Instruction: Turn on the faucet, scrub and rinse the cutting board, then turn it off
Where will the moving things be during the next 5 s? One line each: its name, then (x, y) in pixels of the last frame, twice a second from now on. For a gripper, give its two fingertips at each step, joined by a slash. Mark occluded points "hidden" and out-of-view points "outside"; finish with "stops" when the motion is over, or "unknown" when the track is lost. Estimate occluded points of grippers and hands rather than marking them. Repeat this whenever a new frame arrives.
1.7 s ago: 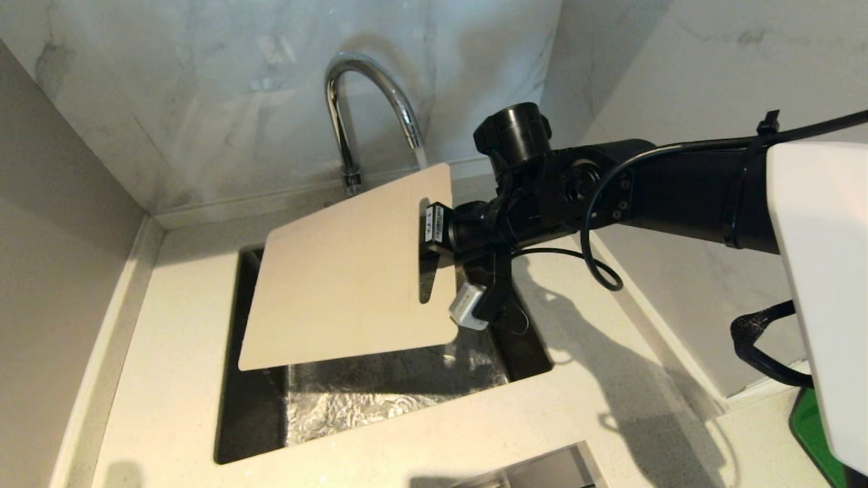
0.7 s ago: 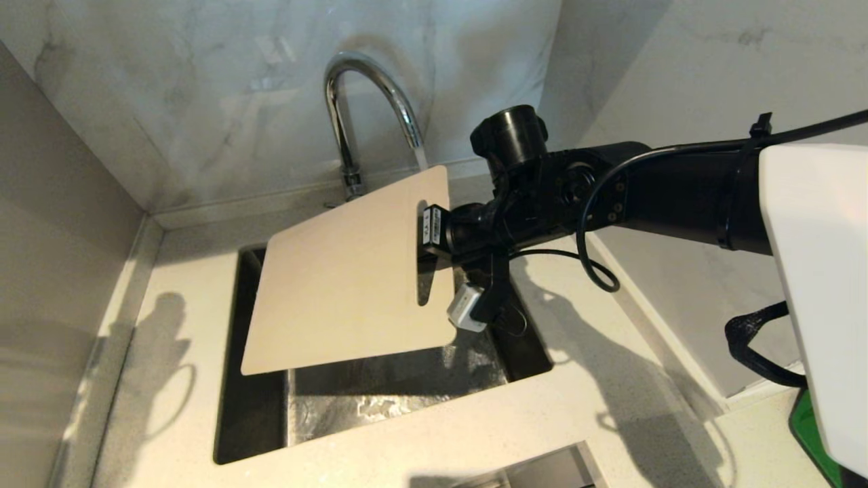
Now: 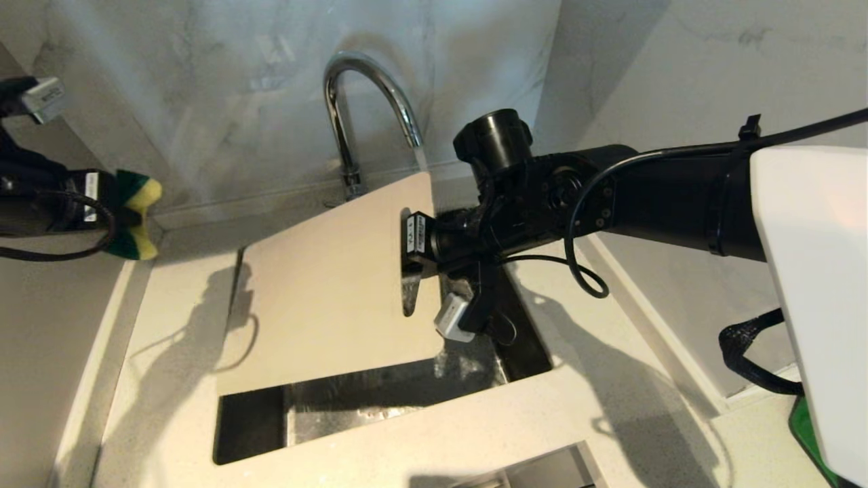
yellow and green sponge: (133, 216) (224, 219) (295, 217) (325, 208) (336, 217) (312, 246) (277, 275) (242, 297) (230, 273) (264, 229) (317, 222)
robot's left gripper: (131, 223)/(134, 223) (243, 232)/(244, 231) (296, 223)/(298, 222) (328, 205)/(329, 204) (341, 224)/(342, 223) (307, 252)/(308, 251) (276, 278)/(278, 278) (235, 310)/(236, 309) (221, 283)/(222, 282) (265, 241)/(267, 240) (338, 225)/(339, 224)
robot's right gripper: (404, 267)/(399, 265) (393, 269)/(388, 267) (394, 264)/(388, 262) (392, 264)/(386, 261) (392, 261)/(386, 259) stops

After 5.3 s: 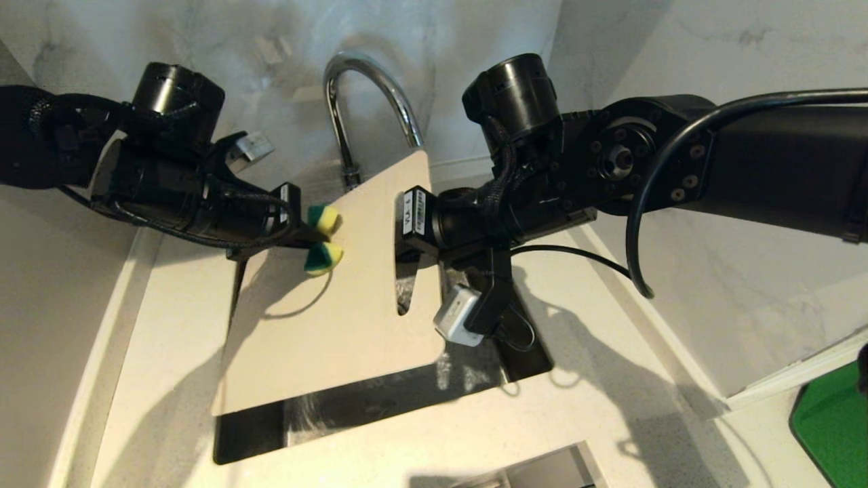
yellow and green sponge: (323, 240) (287, 257) (256, 264) (227, 268) (254, 268) (294, 268) (314, 294) (309, 322) (279, 342) (223, 348) (194, 339)
robot's left gripper: (321, 247)/(322, 246) (284, 262)/(285, 262) (247, 269)/(248, 269) (224, 276)/(225, 275) (230, 246)/(231, 245) (292, 259)/(294, 258) (317, 299)/(319, 298) (308, 329)/(310, 329) (276, 349)/(277, 348) (221, 354)/(223, 353) (194, 345)/(195, 345)

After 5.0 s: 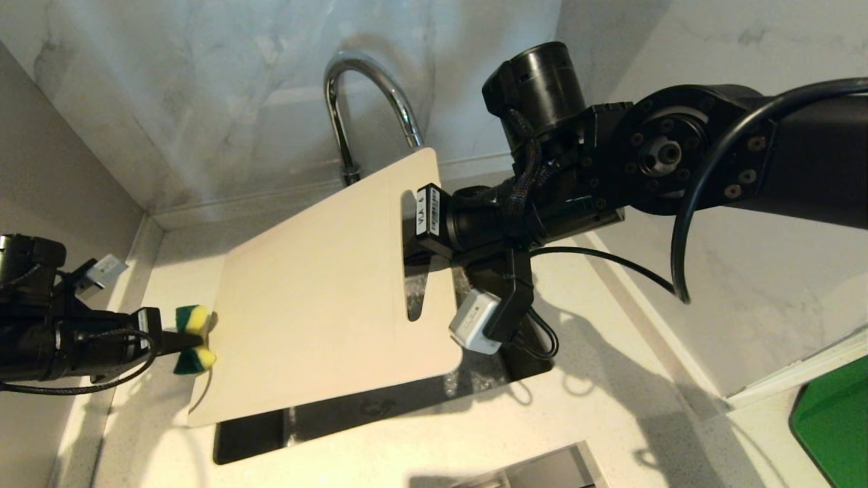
beige cutting board: (338, 294) (330, 278) (320, 260) (326, 256) (334, 253) (337, 254) (337, 258) (345, 268) (368, 291) (380, 300) (389, 297)
yellow and green sponge: (194, 339) (215, 308) (241, 278) (247, 301) (250, 332) (235, 349) (197, 351) (166, 323) (155, 237) (189, 196) (209, 184)
robot's left gripper: (194, 345)/(195, 345) (202, 302)/(203, 301) (246, 284)/(247, 283) (274, 310)/(276, 309) (275, 340)/(276, 339) (227, 366)/(228, 366) (187, 370)/(188, 370) (172, 343)/(172, 342) (161, 244)/(161, 243) (196, 209)/(196, 208) (219, 195)/(220, 194)
robot's right gripper: (403, 260)/(398, 258) (404, 258)/(398, 255) (400, 230)/(394, 227) (398, 220)/(393, 216) (399, 223)/(394, 219) (399, 222)/(394, 218) (402, 228)/(397, 225) (406, 242)/(401, 239) (441, 265)/(436, 261) (449, 281)/(444, 278) (458, 286)/(453, 284)

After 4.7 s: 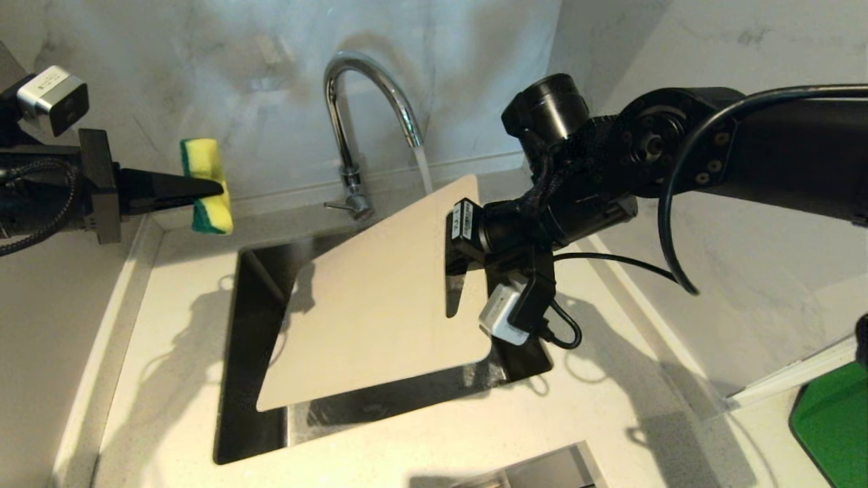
beige cutting board: (385, 301) (393, 293) (399, 283) (401, 274) (403, 270) (406, 270) (408, 270) (404, 272) (396, 277) (382, 280) (368, 284)
yellow and green sponge: (208, 186) (210, 183) (207, 180) (205, 179) (205, 179) (206, 180) (208, 180) (215, 185) (222, 194) (243, 203) (263, 212)
robot's left gripper: (213, 197)/(214, 195) (219, 194)/(219, 193) (213, 190)/(214, 188) (214, 190)/(214, 188) (214, 190)/(215, 189) (215, 190)/(216, 189) (216, 190)/(216, 189) (218, 191)/(218, 190) (229, 204)/(230, 203) (248, 222)/(249, 221) (265, 236)/(266, 235)
robot's right gripper: (448, 272)/(443, 269) (449, 268)/(444, 267) (453, 256)/(448, 255) (460, 252)/(456, 250) (465, 246)/(460, 244) (465, 247)/(461, 245) (461, 249)/(458, 247) (460, 251)/(456, 249) (451, 256)/(446, 255) (446, 266)/(442, 264) (437, 256)/(432, 254)

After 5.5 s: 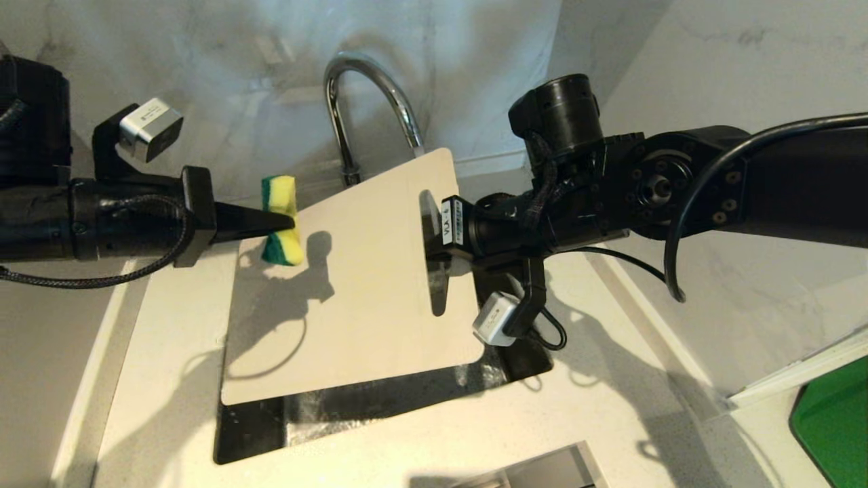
beige cutting board: (355, 287) (350, 298) (353, 299) (365, 294) (375, 285) (371, 285) (367, 286) (359, 280) (352, 272) stops
yellow and green sponge: (282, 221) (333, 204) (356, 211) (345, 228) (312, 256) (276, 265) (254, 269) (282, 264) (318, 257) (348, 252) (299, 275)
robot's left gripper: (284, 229)/(285, 228) (335, 209)/(336, 208) (357, 218)/(358, 217) (349, 238)/(351, 238) (309, 263)/(310, 263) (275, 273)/(276, 272) (249, 275)/(250, 275) (250, 254)/(251, 254) (322, 220)/(323, 220) (346, 261)/(347, 260) (309, 286)/(310, 285)
robot's right gripper: (425, 257)/(420, 255) (420, 263)/(415, 262) (418, 265)/(413, 263) (419, 263)/(414, 261) (418, 254)/(413, 252) (417, 254)/(413, 252) (420, 255)/(415, 253) (421, 254)/(416, 252) (418, 241)/(413, 239) stops

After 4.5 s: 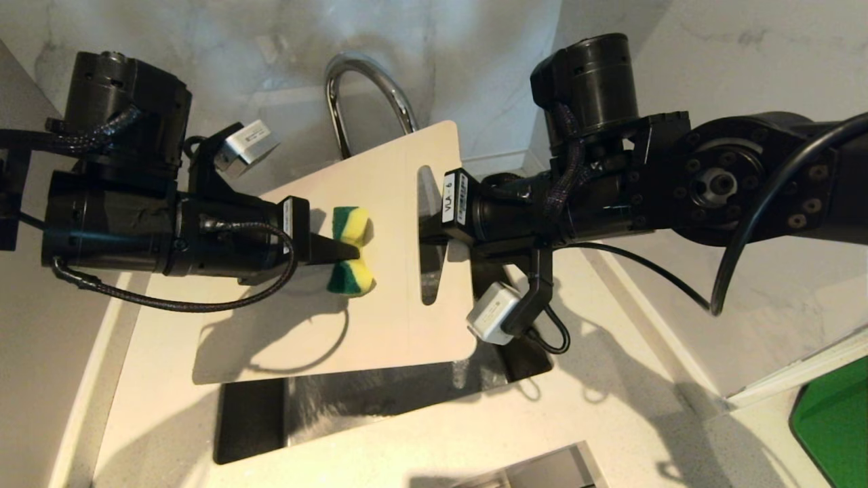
beige cutting board: (345, 266) (350, 269) (355, 272) (354, 273) (350, 273) (349, 269) (351, 266) (358, 264) (364, 262) stops
yellow and green sponge: (351, 251) (303, 274) (254, 297) (237, 295) (240, 277) (292, 283) (339, 308) (326, 328) (287, 336) (246, 341) (220, 339)
robot's left gripper: (348, 259)/(350, 258) (312, 284)/(314, 284) (253, 309)/(254, 309) (221, 315)/(223, 314) (229, 284)/(230, 283) (298, 278)/(299, 278) (344, 322)/(346, 322) (329, 342)/(331, 342) (281, 336)/(282, 336) (245, 347)/(247, 347) (219, 346)/(220, 345)

